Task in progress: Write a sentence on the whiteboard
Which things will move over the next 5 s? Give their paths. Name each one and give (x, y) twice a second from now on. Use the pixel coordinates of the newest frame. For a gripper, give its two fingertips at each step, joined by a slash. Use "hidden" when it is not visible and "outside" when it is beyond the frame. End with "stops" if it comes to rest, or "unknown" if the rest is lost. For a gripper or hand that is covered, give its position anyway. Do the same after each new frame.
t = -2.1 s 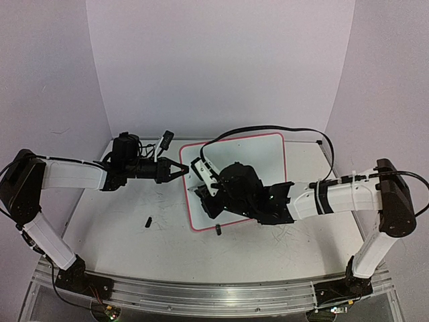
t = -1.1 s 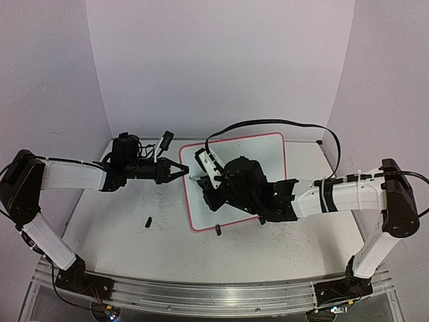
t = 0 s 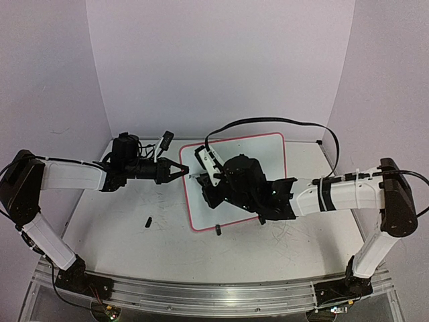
white marker pen: (202, 179) (202, 179) (201, 180) (202, 180) (202, 182) (202, 185) (202, 190) (202, 192) (202, 192) (205, 186) (206, 184)
robot's right gripper: (199, 179)/(200, 178) (199, 179)/(200, 178) (199, 180)/(200, 179) (199, 180)/(201, 179) (200, 182)/(201, 181) (200, 187)/(201, 186) (200, 191)/(201, 190) (199, 192)/(201, 191) (199, 194)/(200, 193) (202, 183)/(204, 182) (203, 184)/(205, 184)

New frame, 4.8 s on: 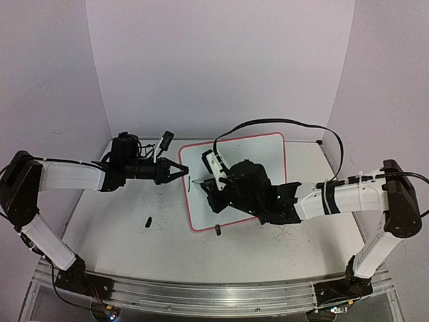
white marker pen: (206, 184) (206, 184) (206, 184) (204, 188) (202, 191) (205, 193) (208, 194) (211, 189) stops

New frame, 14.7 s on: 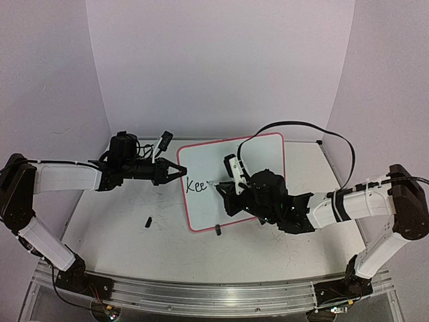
white marker pen: (221, 187) (221, 191) (221, 196) (221, 201) (221, 193) (222, 187) (222, 187) (224, 188) (224, 190) (224, 190) (230, 184)
robot's right gripper: (218, 186)/(220, 186) (219, 187)/(220, 187) (219, 192)/(220, 191) (218, 200)/(219, 199) (219, 189)/(220, 188) (218, 187)/(219, 186) (219, 186)/(221, 185) (222, 188)/(223, 187) (221, 189)/(223, 188) (219, 192)/(221, 191) (232, 175)/(233, 175)

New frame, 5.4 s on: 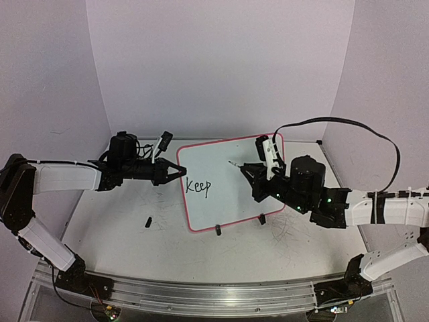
white marker pen: (245, 170) (236, 178) (228, 187) (228, 184) (231, 184) (234, 184) (236, 184) (236, 185) (235, 187) stops
robot's right gripper: (243, 168)/(244, 167) (232, 177)/(233, 176) (225, 185)/(226, 184) (224, 184)/(225, 183) (227, 185)/(228, 184) (231, 181)/(232, 181) (232, 184)/(233, 183) (232, 184)/(234, 184) stops

